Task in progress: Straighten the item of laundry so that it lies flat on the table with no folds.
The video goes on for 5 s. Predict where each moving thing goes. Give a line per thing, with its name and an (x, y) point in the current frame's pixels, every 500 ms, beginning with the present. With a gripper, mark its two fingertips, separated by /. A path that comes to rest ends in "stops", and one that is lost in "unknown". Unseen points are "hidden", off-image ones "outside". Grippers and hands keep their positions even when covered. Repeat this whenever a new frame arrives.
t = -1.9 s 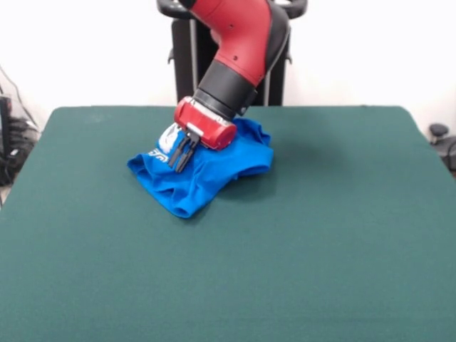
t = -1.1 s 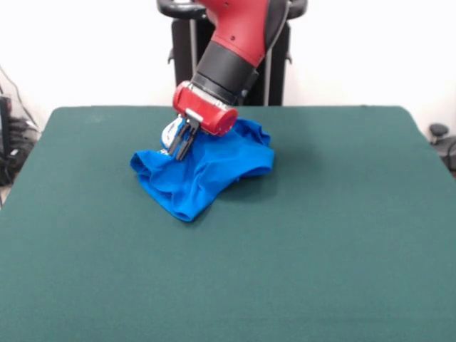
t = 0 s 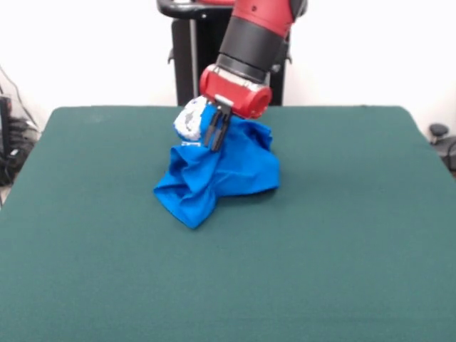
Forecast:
blue printed T-shirt: (217, 161) (223, 162) (173, 152) (95, 130) (93, 118) (156, 127) (218, 135) (241, 140) (250, 141) (258, 143) (261, 145)
gripper: (211, 150)/(211, 150) (237, 137)/(237, 137) (165, 97)/(165, 97) (61, 61)/(61, 61) (55, 38)/(55, 38) (157, 65)/(157, 65) (265, 101)/(265, 101) (298, 114)/(298, 114) (300, 114)/(300, 114) (332, 115)/(316, 101) (350, 88)/(333, 77)

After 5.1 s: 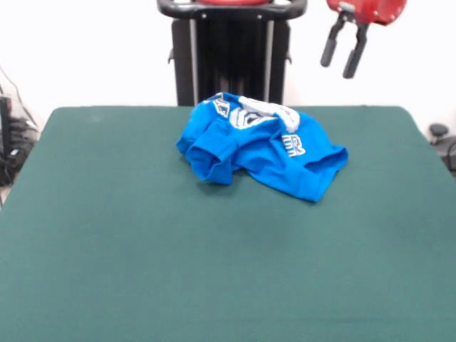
blue printed T-shirt: (261, 145) (261, 145) (261, 145) (261, 145) (261, 145) (261, 145) (261, 148) (261, 146) (259, 147) (255, 148) (212, 142)
gripper: (343, 76)/(326, 67) (335, 88)/(315, 79) (311, 128)/(289, 118) (256, 146)/(236, 135) (226, 141)/(206, 129) (228, 164)/(209, 153) (228, 167)/(210, 155) (207, 135)/(207, 135) (191, 127)/(191, 127) (174, 124)/(174, 124) (136, 68)/(136, 68)

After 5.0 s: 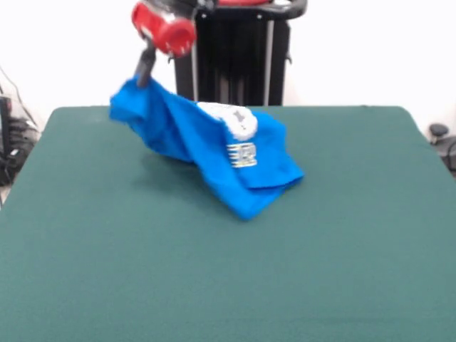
blue printed T-shirt: (212, 142) (167, 110) (251, 99) (305, 88) (302, 102) (277, 131) (255, 151) (235, 149) (210, 136) (192, 127) (192, 130)
gripper: (140, 88)/(140, 88) (169, 10)/(169, 10) outside outside outside (256, 50)/(256, 50) (214, 83)/(214, 83) (173, 80)/(173, 80) (145, 65)/(145, 65) (134, 50)/(134, 50) (130, 55)/(123, 45)

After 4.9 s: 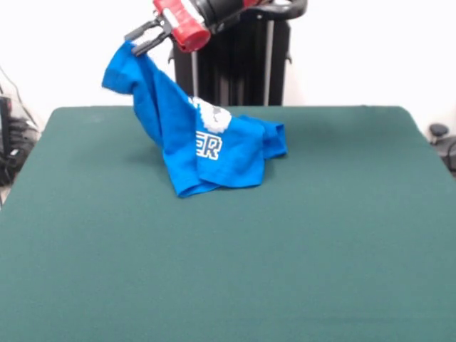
blue printed T-shirt: (192, 127) (192, 140) (192, 140) (192, 140) (192, 140) (192, 140) (192, 140) (191, 140) (190, 140) (190, 140) (209, 144)
gripper: (131, 50)/(131, 50) (133, 50)/(120, 34) (163, 53)/(153, 40) (209, 87)/(196, 78) (250, 104)/(232, 96) (269, 133)/(249, 123) (265, 150)/(246, 139) (250, 157)/(233, 145) (234, 153)/(234, 153) (230, 125)/(230, 125) (248, 100)/(248, 100)

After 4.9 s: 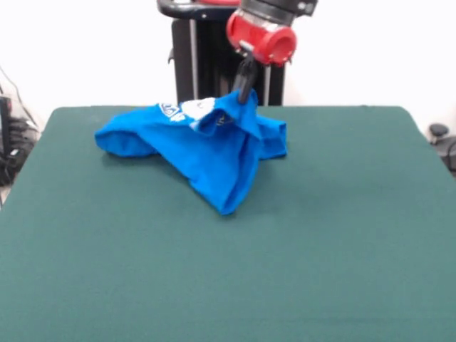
blue printed T-shirt: (202, 143) (237, 148) (275, 151) (298, 154) (307, 158) (304, 155) (287, 138) (287, 141) (290, 148) (299, 152) (314, 158)
gripper: (240, 101)/(240, 101) (294, 97)/(294, 97) (344, 90)/(344, 90) (346, 78)/(346, 78) (362, 83)/(362, 83) (340, 81)/(340, 81) (294, 51)/(294, 51) (304, 64)/(304, 64) (313, 78)/(313, 78) (344, 86)/(344, 86) (378, 91)/(378, 91)

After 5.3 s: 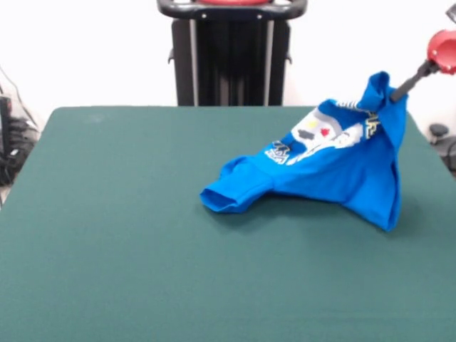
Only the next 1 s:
gripper: (391, 99)/(391, 99) (364, 124)/(366, 122) (362, 116)/(368, 112)

